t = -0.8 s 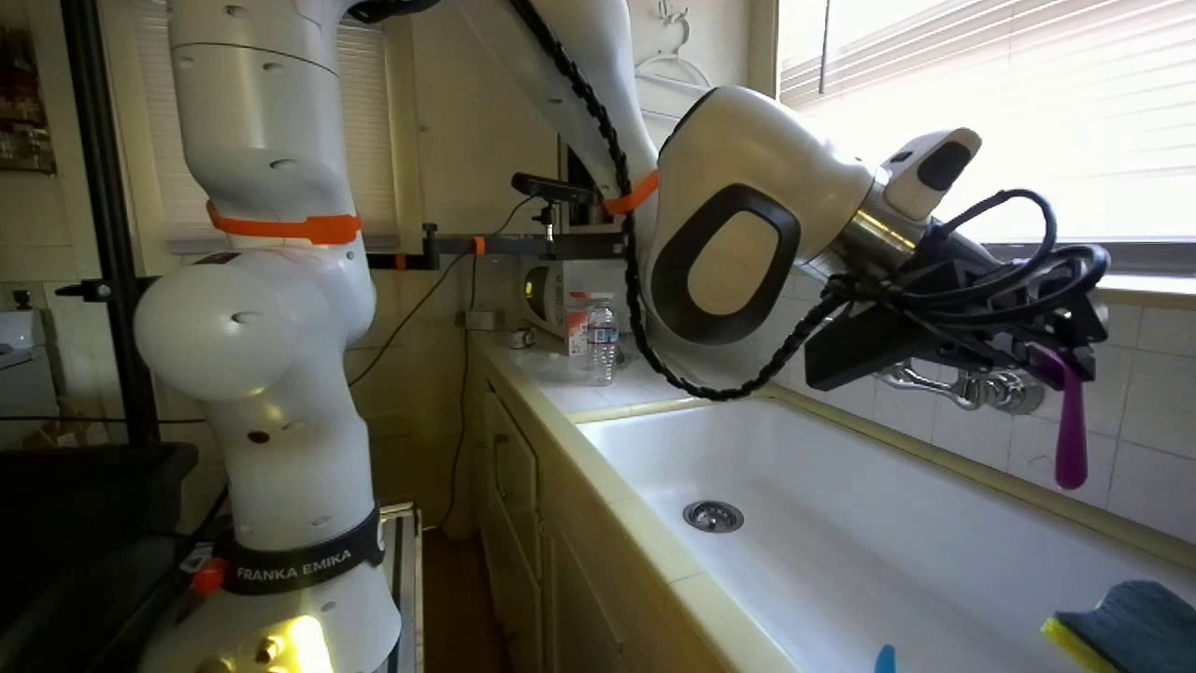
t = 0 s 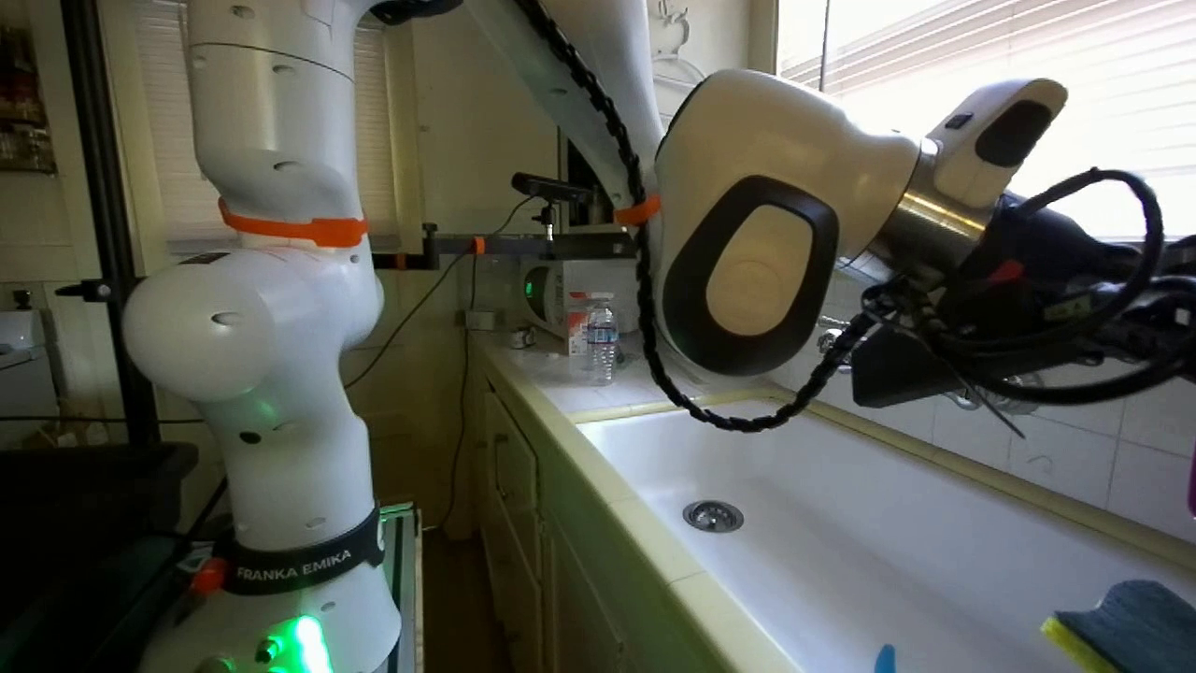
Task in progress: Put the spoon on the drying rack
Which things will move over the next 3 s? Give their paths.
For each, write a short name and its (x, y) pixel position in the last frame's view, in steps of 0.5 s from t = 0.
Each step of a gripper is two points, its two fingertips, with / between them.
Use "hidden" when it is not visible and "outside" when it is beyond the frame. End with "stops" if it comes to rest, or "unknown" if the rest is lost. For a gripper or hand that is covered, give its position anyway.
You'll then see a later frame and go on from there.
gripper: outside outside outside outside outside (1180, 423)/(1036, 421) (984, 494)/(889, 471)

